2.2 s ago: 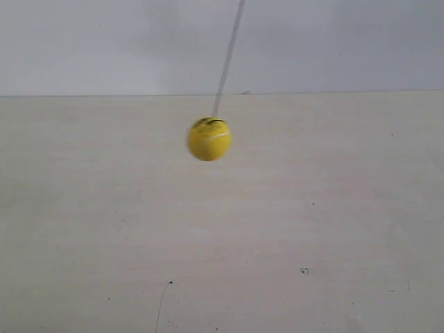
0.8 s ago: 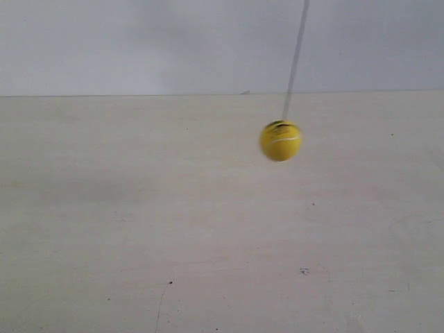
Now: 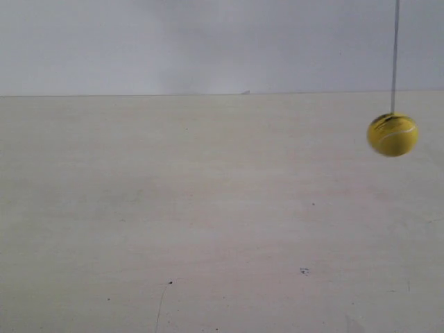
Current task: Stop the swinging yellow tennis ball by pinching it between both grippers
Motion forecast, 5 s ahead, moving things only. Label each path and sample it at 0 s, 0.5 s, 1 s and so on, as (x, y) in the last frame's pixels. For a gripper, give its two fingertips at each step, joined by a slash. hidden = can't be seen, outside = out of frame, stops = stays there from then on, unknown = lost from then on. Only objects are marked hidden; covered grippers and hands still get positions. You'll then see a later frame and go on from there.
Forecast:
yellow tennis ball: (392, 135) (313, 131) (245, 177) (255, 187) (266, 196) (277, 143) (274, 136) (269, 140) (243, 108) (292, 139) (285, 155)
robot's left gripper: outside (4, 87)/(8, 88) (86, 133)/(88, 134) (112, 117)/(114, 119) (129, 112)/(130, 114) (174, 133)/(175, 135) (191, 140)/(192, 142) (191, 141)/(192, 143) (209, 150)/(210, 152) (205, 151)/(207, 154) (202, 154)/(204, 157)
robot's right gripper: outside outside (404, 154)/(404, 154) (373, 145)/(373, 145) (350, 152)/(350, 152) (339, 151)/(339, 151) (331, 156)/(331, 156) (317, 168)/(317, 168) (271, 184)/(271, 184) (288, 181)/(288, 181) (309, 175)/(309, 175)

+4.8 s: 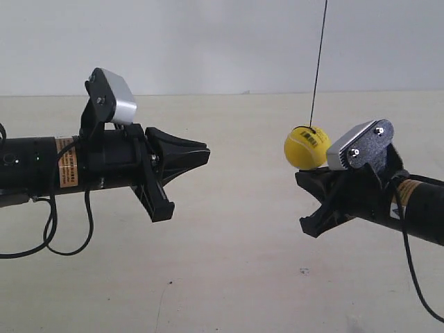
yellow tennis ball: (307, 148) (253, 166) (258, 167) (263, 168) (268, 169) (271, 168) (270, 165) (271, 158) (274, 152) (271, 158) (267, 163)
robot's left gripper: (205, 152)/(206, 154) (208, 148)/(210, 150) (231, 157)/(232, 159) (232, 158)/(234, 160) (247, 168)/(248, 170) (247, 168)/(248, 170) (247, 168)/(248, 170) (245, 169)/(246, 172) (244, 169)/(245, 172) (237, 167)/(239, 170) (234, 158)/(236, 161)
robot's right gripper: (299, 179)/(299, 179) (297, 158)/(297, 158) (290, 158)/(290, 158) (286, 162)/(286, 162) (286, 164)/(286, 164) (292, 162)/(292, 162) (295, 168)/(295, 168) (295, 160)/(295, 160) (291, 162)/(291, 162) (297, 165)/(297, 165) (295, 162)/(295, 162)

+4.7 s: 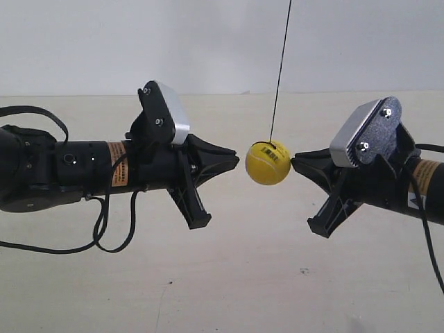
yellow tennis ball: (268, 163) (267, 163) (267, 162) (268, 161) (273, 155) (276, 152) (283, 158) (293, 164) (279, 154) (286, 160) (292, 164)
robot's left gripper: (235, 160)/(236, 163) (236, 158)/(238, 161) (244, 166)/(246, 169) (247, 168)/(248, 171) (247, 169)/(248, 171) (246, 170)/(247, 172) (225, 149)/(227, 152) (156, 70)/(158, 73) outside outside outside
robot's right gripper: (297, 164)/(297, 164) (295, 163)/(295, 163) (295, 163)/(295, 163) (295, 164)/(295, 164) (295, 163)/(295, 163) (296, 164)/(296, 164) (309, 161)/(309, 161) (330, 128)/(330, 128) (421, 30)/(421, 30) outside outside

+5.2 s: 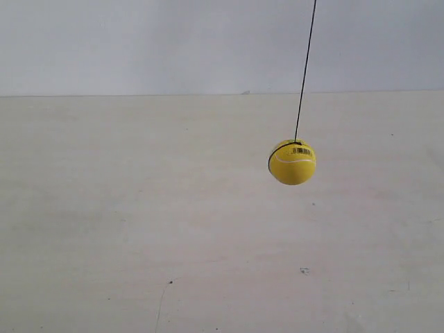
yellow tennis ball: (292, 162) (280, 165) (289, 160) (277, 156) (284, 168) (289, 170) (277, 157) (282, 169) (293, 178) stops

